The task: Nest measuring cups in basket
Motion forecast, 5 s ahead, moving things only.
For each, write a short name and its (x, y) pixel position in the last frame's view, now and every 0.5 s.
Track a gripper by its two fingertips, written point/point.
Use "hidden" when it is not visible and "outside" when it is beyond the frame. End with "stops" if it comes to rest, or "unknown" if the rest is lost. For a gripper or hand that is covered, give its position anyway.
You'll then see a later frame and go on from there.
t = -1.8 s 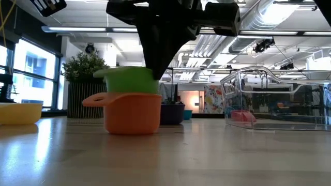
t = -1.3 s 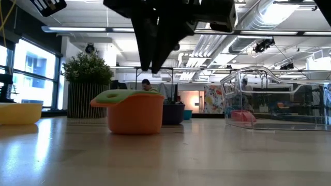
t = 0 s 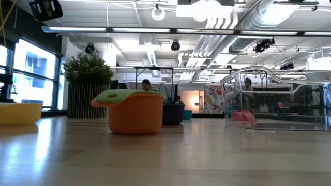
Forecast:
robot's left gripper: outside outside outside (91, 5)/outside (114, 13)/(117, 4) (135, 38)/(138, 31) (150, 46)/(154, 40) (153, 65)/(158, 61) (151, 88)/(156, 84) (151, 102)/(157, 99) (157, 106)/(163, 103)
robot's right gripper: outside/(189, 1) outside outside outside outside outside outside stops

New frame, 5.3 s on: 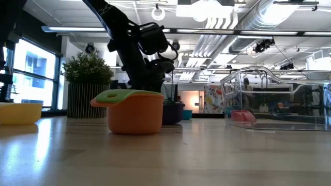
purple measuring cup: (168, 113) (167, 107) (165, 92) (161, 64) (156, 52) (146, 49) (133, 36) (126, 29) (126, 31) (126, 32) (128, 48)
robot's left gripper: (155, 113)/(161, 110) (157, 112)/(159, 111) (157, 103)/(157, 103) (158, 71)/(158, 71) (149, 64)/(149, 64) (136, 62)/(136, 61) (125, 54)/(126, 53) (115, 48)/(116, 47) (117, 46)/(117, 46) (115, 53)/(116, 53) (119, 69)/(120, 69)

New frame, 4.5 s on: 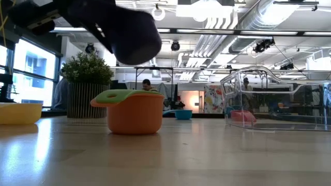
purple measuring cup: (126, 32) (128, 48) (130, 65) (131, 79) (132, 94) (135, 102) stops
robot's left gripper: (115, 53)/(116, 53) (119, 69)/(120, 69) (117, 81)/(118, 81) (113, 88)/(113, 88) (113, 89)/(118, 88) (112, 89)/(124, 85) (109, 82)/(121, 78) (64, 60)/(74, 58) (31, 35)/(40, 35) (23, 47)/(31, 47) (19, 65)/(27, 64)

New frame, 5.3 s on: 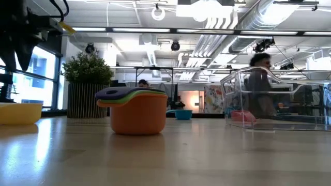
yellow measuring cup: (19, 114) (19, 114) (19, 114) (19, 114) (19, 114) (19, 114) (19, 114) (19, 114) (21, 113) (25, 113) (39, 102)
robot's left gripper: (14, 71)/(24, 70) (27, 75)/(36, 74) (41, 79)/(48, 78) (54, 81)/(58, 80) (38, 91)/(39, 91) (26, 92)/(27, 93) (18, 97)/(20, 97) (25, 98)/(26, 98) (19, 105)/(21, 106) (23, 111)/(24, 111) (38, 103)/(39, 103)

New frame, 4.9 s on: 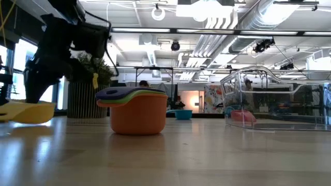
yellow measuring cup: (27, 112) (87, 61) (129, 15) (138, 37) (134, 66) (133, 63) (136, 67) (138, 79) (135, 95) (134, 99) (134, 99)
robot's left gripper: (29, 108)/(30, 108) (86, 69)/(86, 69) (128, 35)/(128, 35) (136, 56)/(136, 56) (132, 81)/(132, 81) (132, 80)/(132, 80) (133, 80)/(133, 80) (133, 81)/(133, 79) (131, 79)/(133, 75) (110, 52)/(110, 47) (90, 1)/outside

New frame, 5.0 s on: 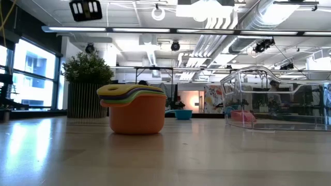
robot's left gripper: (90, 1)/outside outside outside outside (102, 12)/(103, 11) (100, 18)/(102, 18) (100, 20)/(101, 20) stops
robot's right gripper: outside outside outside (182, 18)/(185, 20) (188, 42)/(191, 43) (183, 65)/(186, 66) (187, 86)/(190, 87) (191, 93)/(194, 93) (191, 93)/(195, 93) (188, 102)/(194, 102) (188, 109)/(194, 109)

